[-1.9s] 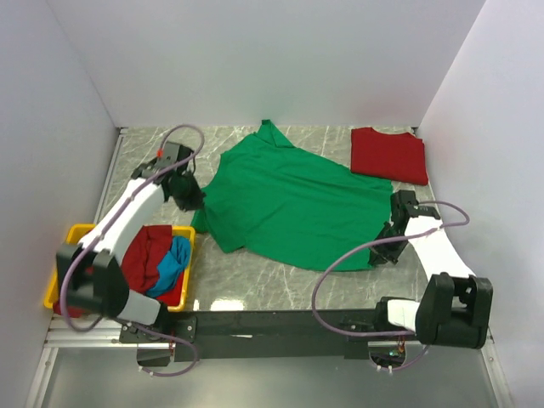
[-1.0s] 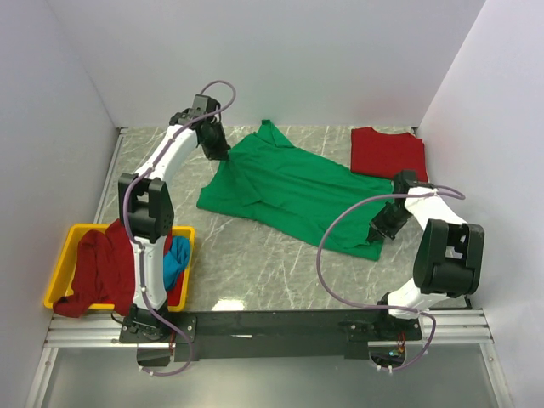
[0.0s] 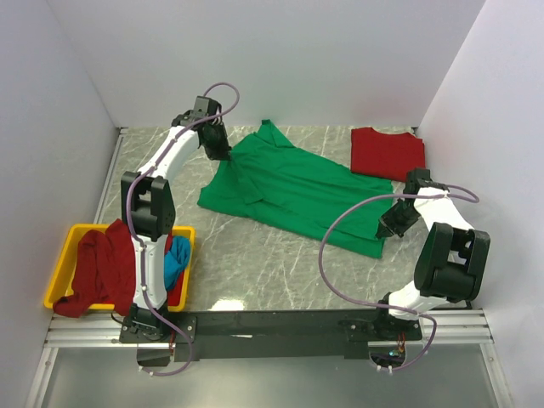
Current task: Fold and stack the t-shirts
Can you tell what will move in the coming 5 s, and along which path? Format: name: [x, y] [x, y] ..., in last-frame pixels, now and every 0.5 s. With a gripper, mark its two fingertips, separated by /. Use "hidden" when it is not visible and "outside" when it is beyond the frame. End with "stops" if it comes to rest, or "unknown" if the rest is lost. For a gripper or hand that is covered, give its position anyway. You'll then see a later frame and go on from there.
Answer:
green t-shirt: [295, 190] [295, 190] [295, 190] [295, 190] [295, 190] [295, 190] [295, 190] [295, 191] [292, 196] [288, 203] [287, 207]
robot's left gripper: [231, 159]/[231, 159] [225, 157]/[225, 157] [226, 153]/[226, 153] [222, 160]/[238, 152] [200, 188]/[217, 179] [197, 197]/[213, 188] [205, 197]/[212, 194] [206, 196]/[206, 196] [200, 203]/[200, 203] [191, 212]/[191, 212] [174, 213]/[190, 209]
robot's right gripper: [378, 236]/[378, 236] [379, 237]/[379, 237] [379, 237]/[379, 237] [375, 220]/[385, 232] [375, 231]/[387, 246] [373, 244]/[383, 257] [375, 251]/[377, 255] [378, 255]/[378, 255] [377, 264]/[377, 264] [374, 273]/[374, 273] [369, 266]/[384, 286]

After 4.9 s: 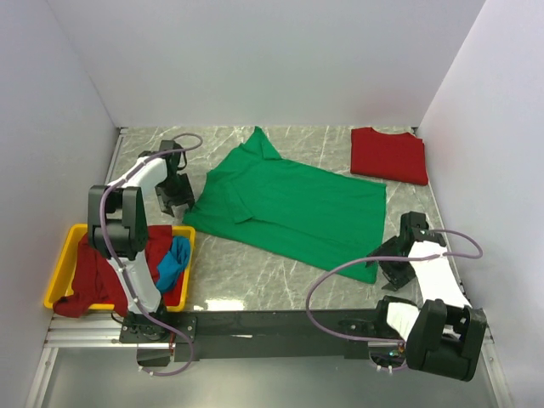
robot's left gripper: [175, 215]/[190, 211] [210, 198]/[224, 196] [222, 219]/[233, 217] [229, 221]/[237, 219] [233, 221]/[241, 219] [236, 219]/[241, 218] [235, 216]/[241, 215] [236, 215]/[242, 214] [238, 219]/[243, 218] [240, 218]/[240, 218] [248, 204]/[248, 204]
robot's right gripper: [368, 267]/[383, 286] [370, 249]/[383, 268] [366, 248]/[380, 266] [364, 250]/[378, 268] [364, 250]/[377, 268] [364, 250]/[377, 268] [362, 251]/[376, 269] stops

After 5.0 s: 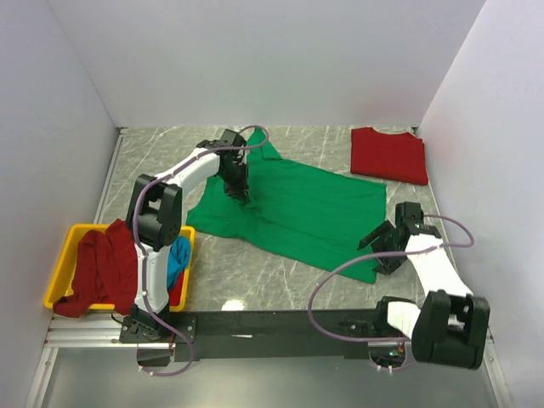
green t-shirt: [288, 207] [288, 207] [288, 207] [288, 207] [288, 208] [287, 209] [286, 210] [286, 212] [286, 212] [289, 213] [297, 217]
robot's left gripper: [249, 202]/[249, 202] [256, 202]/[256, 202] [262, 200]/[263, 200] [255, 185]/[272, 181] [222, 203]/[242, 197] [211, 210]/[231, 204] [204, 214]/[224, 208] [217, 182]/[237, 176] [220, 202]/[239, 196] [221, 206]/[240, 201] [228, 220]/[248, 216]
robot's right gripper: [359, 249]/[372, 268] [357, 234]/[371, 251] [355, 235]/[370, 251] [356, 233]/[371, 249] [355, 226]/[370, 241] [353, 231]/[368, 246] [356, 234]/[372, 248] [362, 214]/[378, 229] [349, 230]/[365, 245] [356, 232]/[371, 247] [371, 232]/[385, 248]

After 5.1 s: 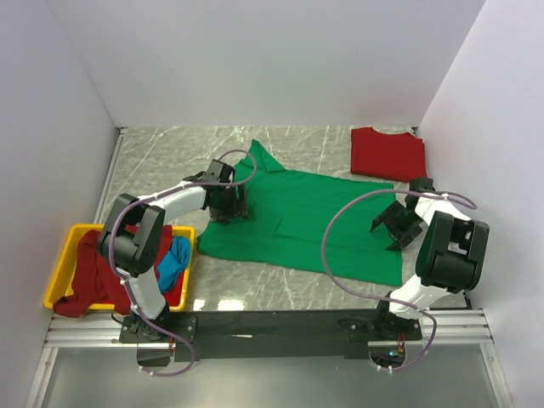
green t-shirt: [299, 218] [303, 221] [303, 221] [304, 225] [303, 238] [302, 248] stops
robot's left gripper: [229, 222]/[249, 218] [225, 224]/[246, 221] [228, 226]/[248, 222] [226, 236]/[245, 231] [225, 256]/[245, 251] [220, 261]/[241, 255] [238, 204]/[260, 197] [225, 181]/[244, 171] [221, 186]/[241, 177] [221, 188]/[240, 179] [225, 182]/[240, 174]
robot's right gripper: [373, 232]/[387, 248] [378, 226]/[395, 241] [342, 218]/[360, 229] [339, 228]/[356, 239] [340, 239]/[357, 251] [342, 241]/[361, 254] [378, 196]/[392, 209] [382, 197]/[390, 204] [382, 196]/[388, 201] [384, 194]/[388, 198] [386, 196]/[386, 196]

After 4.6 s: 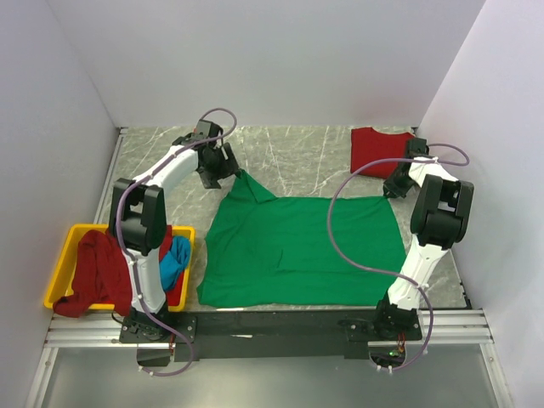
green t-shirt: [302, 248] [302, 248] [302, 248] [302, 248] [302, 247] [301, 239] [300, 228] [299, 228] [299, 236] [299, 240] [299, 242]
robot's left gripper: [222, 187]/[240, 178] [228, 177]/[240, 170] [234, 172]/[244, 166] [239, 171]/[242, 170] [242, 170]/[242, 170] [244, 146]/[244, 146] [235, 151]/[235, 151] [229, 171]/[229, 171] [223, 190]/[223, 190] [220, 204]/[220, 204] [218, 212]/[218, 212]
robot's right gripper: [386, 196]/[387, 196] [386, 197]/[386, 197] [386, 197]/[386, 197] [386, 197]/[386, 197] [386, 197]/[386, 197] [386, 182]/[386, 182] [384, 178]/[384, 178] [388, 190]/[388, 190] [394, 203]/[394, 203] [395, 221]/[395, 221] [396, 235]/[396, 235]

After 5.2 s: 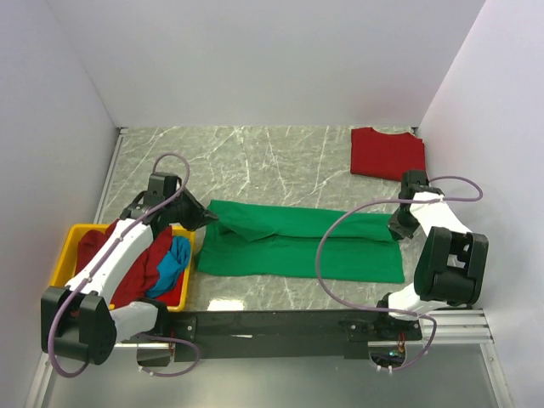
green t-shirt: [299, 242] [299, 243] [299, 243] [299, 241] [300, 232] stops
robot's left gripper: [217, 217]/[217, 217] [205, 233]/[216, 221] [232, 227]/[247, 222] [224, 237]/[239, 233] [232, 214]/[246, 211] [231, 205]/[248, 203] [220, 226]/[237, 226] [230, 229]/[230, 229] [228, 209]/[228, 209] [233, 193]/[233, 193] [231, 196]/[231, 196]
robot's right gripper: [397, 239]/[397, 239] [378, 218]/[394, 227] [315, 221]/[327, 225] [306, 232]/[319, 235] [312, 219]/[325, 223] [312, 210]/[324, 214] [314, 213]/[326, 218] [308, 214]/[320, 220] [288, 207]/[300, 211] [263, 210]/[271, 212] [253, 214]/[260, 215]

